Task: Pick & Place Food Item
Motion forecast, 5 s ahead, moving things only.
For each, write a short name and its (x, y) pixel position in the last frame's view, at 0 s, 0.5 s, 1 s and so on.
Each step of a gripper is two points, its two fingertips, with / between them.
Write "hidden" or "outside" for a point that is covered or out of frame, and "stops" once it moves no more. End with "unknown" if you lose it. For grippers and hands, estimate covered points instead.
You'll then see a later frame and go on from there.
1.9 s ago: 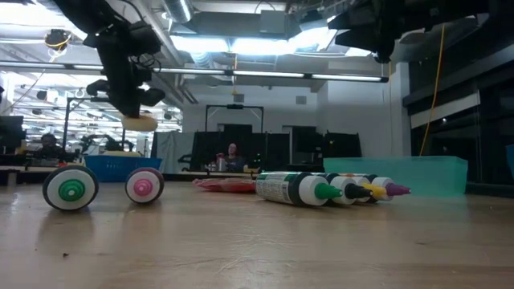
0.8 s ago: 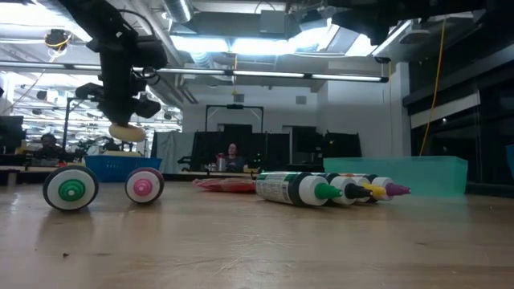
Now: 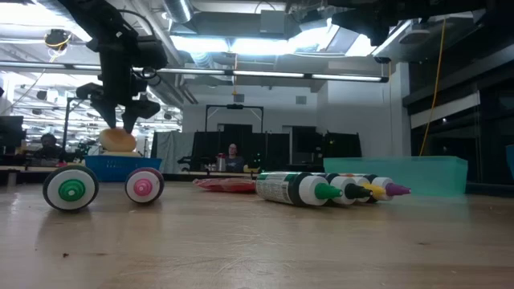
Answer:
robot's left gripper: (115, 129)/(129, 133) (115, 129)/(128, 134) (116, 128)/(126, 132) (116, 124)/(126, 129) (123, 104)/(134, 108) (123, 123)/(132, 128) (115, 127)/(126, 133) (114, 131)/(126, 138) (112, 138)/(122, 144) (116, 142)/(117, 142) (121, 138)/(124, 140)

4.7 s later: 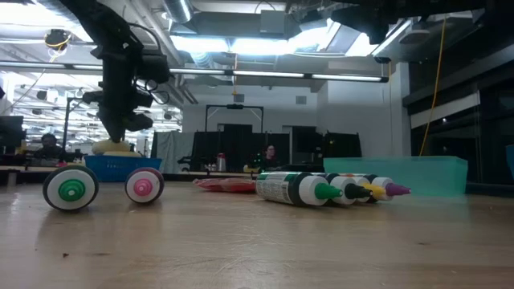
tan bread bun: (111, 148) (111, 148) (111, 149) (111, 151) (114, 145) (123, 140) (125, 140) (124, 143) (125, 144) stops
robot's left gripper: (116, 142)/(116, 142) (119, 132)/(125, 137) (110, 141)/(118, 150) (110, 152)/(111, 153) (114, 142)/(114, 142) (129, 128)/(129, 128) (124, 139)/(124, 139) (122, 141)/(123, 143) (126, 125)/(130, 133) (129, 116)/(134, 123) (136, 124)/(139, 130)

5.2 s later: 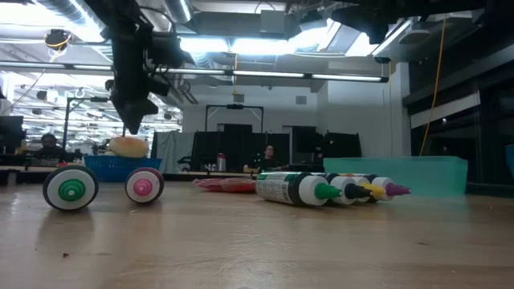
tan bread bun: (128, 147) (128, 147) (127, 148) (126, 145) (124, 139) (122, 138) (123, 138) (123, 140) (121, 145) stops
robot's left gripper: (129, 128)/(134, 134) (127, 132)/(133, 138) (120, 140)/(125, 146) (122, 144)/(122, 144) (121, 137)/(121, 137) (119, 135)/(119, 135) (122, 136)/(122, 136) (120, 135)/(121, 136) (124, 132)/(127, 135) (168, 112)/(171, 116) (198, 83)/(199, 85)

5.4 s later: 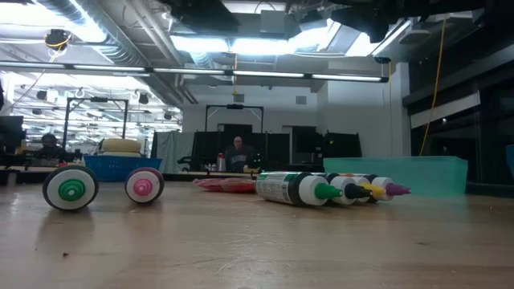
red food packet: (228, 185) (228, 185) (228, 185) (229, 185) (230, 185) (233, 184) (271, 163) (301, 138) (300, 67) (303, 40) (309, 27)
robot's left gripper: (237, 32)/(240, 30) (251, 134)/(251, 145) (242, 149)/(240, 165) (237, 174)/(234, 192) (239, 179)/(238, 195) (237, 191)/(237, 192) (274, 151)/(274, 151) (299, 106)/(299, 106) (285, 28)/(285, 28) outside outside
robot's right gripper: outside/(329, 16) outside/(329, 16) outside/(329, 16) (328, 0)/(329, 17) outside/(329, 17) outside/(329, 17) outside/(330, 7) outside outside/(342, 7) outside/(332, 13) outside/(331, 9)

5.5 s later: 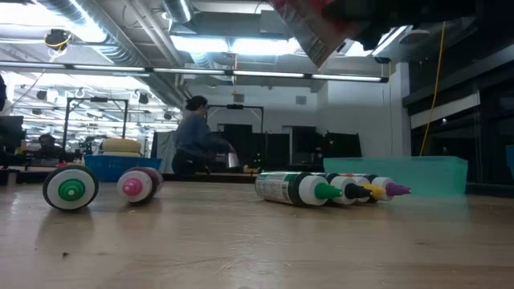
red food packet: (315, 14) (316, 13) (319, 37) (340, 72) (365, 110) (385, 142) (385, 156) (385, 169) (385, 177) stops
robot's left gripper: outside outside outside outside (275, 10)/(276, 12) (273, 20)/(274, 22) (273, 19)/(275, 22) (275, 22)/(276, 24) (283, 64)/(285, 62) (256, 83)/(257, 81) (237, 88)/(237, 86)
robot's right gripper: (321, 12)/(322, 27) (320, 10)/(321, 18) (322, 36)/(322, 36) (342, 84)/(342, 84) (378, 128)/(378, 128) (387, 144)/(390, 143) (374, 145)/(389, 139) (344, 120)/(357, 118) (324, 95)/(333, 102) (303, 117)/(314, 129) (312, 138)/(328, 141)

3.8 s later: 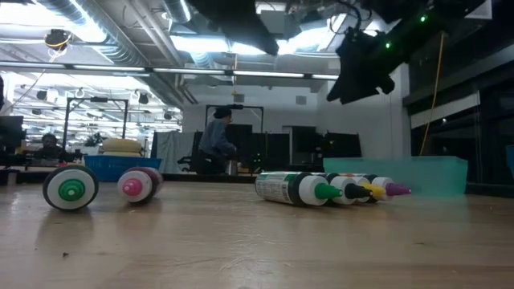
purple-capped bottle: (365, 187) (365, 187) (365, 187) (365, 187) (365, 187) (366, 166) (368, 112) (448, 76) hidden hidden hidden
green-capped bottle: (295, 189) (295, 189) (295, 189) (295, 189) (290, 189) (284, 189) stops
robot's left gripper: (276, 53)/(278, 53) (258, 89)/(260, 86) (248, 91)/(249, 91) (215, 79)/(214, 76) (210, 88)/(208, 84) (208, 97)/(206, 94) stops
robot's right gripper: (328, 100)/(338, 104) (317, 104)/(326, 114) (289, 126)/(304, 135) (324, 143)/(342, 147) (340, 190)/(359, 189) (342, 195)/(348, 195) (345, 123)/(350, 126) outside outside outside outside

